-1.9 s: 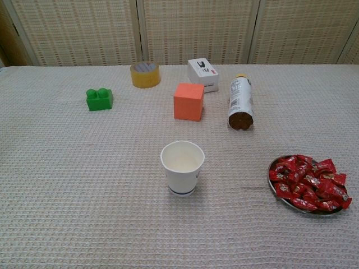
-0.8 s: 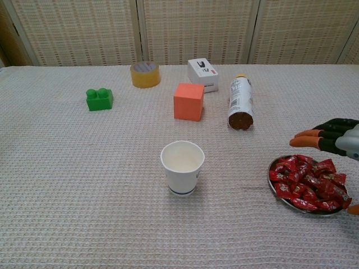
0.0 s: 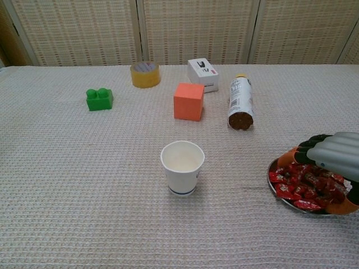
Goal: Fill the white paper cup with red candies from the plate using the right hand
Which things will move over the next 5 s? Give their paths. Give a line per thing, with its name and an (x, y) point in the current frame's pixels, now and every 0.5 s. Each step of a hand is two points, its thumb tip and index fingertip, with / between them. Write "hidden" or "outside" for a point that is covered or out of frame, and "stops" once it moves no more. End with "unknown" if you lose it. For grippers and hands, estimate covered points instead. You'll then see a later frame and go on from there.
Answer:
red wrapped candy: (299, 174) (299, 179) (298, 184) (304, 188) (308, 191) (308, 190) (304, 183) (278, 161) (224, 141) (180, 147) (177, 156)
red wrapped candy: (292, 169) (300, 173) (306, 177) (313, 184) (318, 193) (315, 190) (308, 175) (281, 143) (227, 122) (182, 129) (177, 139)
red wrapped candy: (324, 169) (324, 174) (326, 179) (329, 184) hidden hidden hidden (305, 134) (275, 112) hidden hidden
red wrapped candy: (313, 180) (315, 180) (317, 178) (319, 178) (322, 180) (321, 178) (319, 163) (297, 127) (240, 107) hidden hidden
red wrapped candy: (339, 194) (341, 192) (343, 191) (346, 193) (354, 198) (355, 199) (356, 200) (356, 200) (356, 200) hidden hidden
right robot hand: (326, 209)/(278, 167) (327, 208)/(286, 174) (325, 203)/(295, 179) (324, 202)/(305, 182) (322, 200)/(315, 188) (320, 198)/(313, 185) (314, 184)/(310, 171) (288, 151)/(287, 138) (233, 131)/(231, 118) (188, 134)/(186, 123) (182, 143)/(180, 134)

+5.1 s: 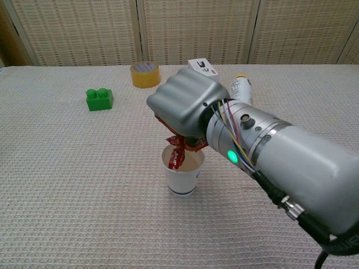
red wrapped candy: (177, 158) (176, 164) (175, 161) (173, 173) hidden hidden hidden hidden hidden hidden hidden
red wrapped candy: (176, 141) (174, 149) (173, 144) (170, 142) (170, 143) (180, 148) (177, 153) (182, 171) stops
red wrapped candy: hidden hidden (217, 173) (211, 194) (200, 205) stops
right robot hand: (182, 145)/(179, 136) (181, 153)/(177, 144) (179, 148)/(175, 139) (175, 145)/(170, 137) (175, 146)/(169, 138) (186, 151)/(179, 142) (183, 152)/(168, 138) (185, 154)/(137, 112) (205, 142)/(159, 95) (241, 171)/(217, 151) (231, 183)/(217, 169)

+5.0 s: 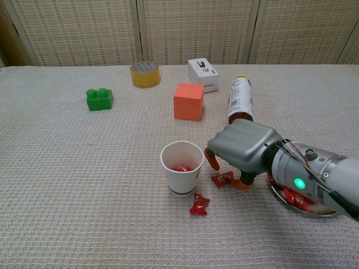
white paper cup: (182, 168) (182, 168) (182, 168) (182, 168) (182, 168) (182, 168) (182, 168) (181, 167) (179, 166) (176, 163) (177, 163)
red wrapped candy: (200, 205) (200, 205) (200, 205) (200, 205) (200, 205) (200, 205) (193, 204) (194, 205) (195, 205) (195, 205) (205, 210)
red wrapped candy: (223, 179) (225, 177) (219, 128) (183, 160) (177, 165) (178, 165) (178, 165) (177, 164) (175, 163) (174, 159) (174, 160)
right robot hand: (231, 183)/(217, 169) (230, 182)/(225, 173) (220, 135)/(217, 123) (190, 155)/(178, 140) (227, 160)/(210, 142) (251, 205)/(226, 181) (233, 228)/(203, 200) (224, 227)/(195, 197) (216, 229)/(188, 198) (206, 226)/(182, 198) (206, 223)/(196, 207)

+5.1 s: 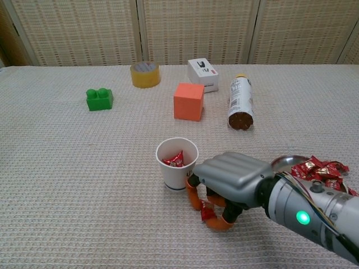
red wrapped candy: (207, 211) (214, 204) (201, 182) (174, 163) stops
right robot hand: (206, 222)/(199, 209) (210, 217)/(209, 206) (197, 190)/(195, 177) (190, 154)/(180, 133) (237, 140)/(211, 99) (341, 174)/(317, 146) (358, 206)/(358, 179) (358, 212)/(341, 187) (354, 204)/(358, 195) (358, 204)/(353, 187) (358, 207)/(348, 187)

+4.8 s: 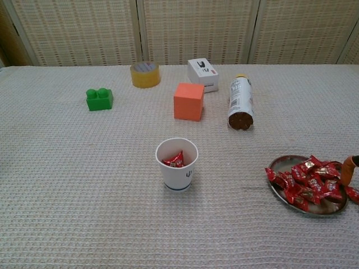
red wrapped candy: (354, 195) (357, 198) (358, 202) hidden (183, 143) (172, 144) (173, 145) (181, 146) (179, 149) (174, 157) (181, 164)
right robot hand: (358, 206)/(344, 186) (358, 207)/(353, 189) (358, 203)/(358, 194) (336, 187)/(337, 175) (223, 162)/(228, 150) (166, 153)/(173, 141) (167, 154)/(173, 142) (175, 155)/(181, 143) (174, 156)/(175, 136) (174, 158)/(153, 104) (206, 148)/(179, 90)

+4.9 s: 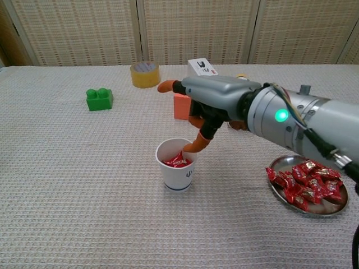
red wrapped candy: hidden (336, 166) (336, 166) (336, 166) (339, 167) (339, 148) (282, 123) (186, 133) (179, 144) (174, 152) (172, 154)
right robot hand: (183, 149)/(159, 90) (297, 141)/(258, 92) (358, 171)/(330, 142) (342, 176)/(321, 156) (340, 173)/(328, 161) (340, 153)/(332, 145) (283, 128)/(276, 119) (186, 139)/(178, 128) (180, 150)/(173, 140) (185, 152)/(167, 129) (231, 155)/(201, 121)

